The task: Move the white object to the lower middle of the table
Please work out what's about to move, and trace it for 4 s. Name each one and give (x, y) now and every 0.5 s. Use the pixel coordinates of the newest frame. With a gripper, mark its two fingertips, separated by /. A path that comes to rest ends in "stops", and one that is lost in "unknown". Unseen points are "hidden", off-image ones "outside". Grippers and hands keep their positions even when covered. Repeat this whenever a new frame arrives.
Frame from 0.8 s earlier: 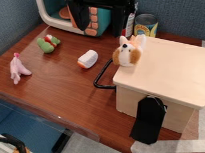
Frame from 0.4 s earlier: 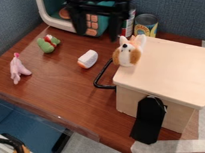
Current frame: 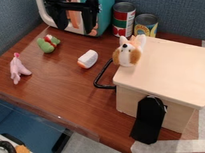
white and orange toy sushi: (88, 59) (88, 59) (88, 59) (86, 57) (86, 40) (81, 31) (59, 69) (57, 89) (57, 96)
black robot gripper: (62, 30)/(88, 34) (69, 37)/(90, 43) (71, 52)/(90, 59) (73, 61)/(86, 66) (72, 45)/(86, 49) (64, 37)/(81, 41) (43, 76)/(59, 80) (42, 95)/(58, 100) (39, 98)/(59, 105)

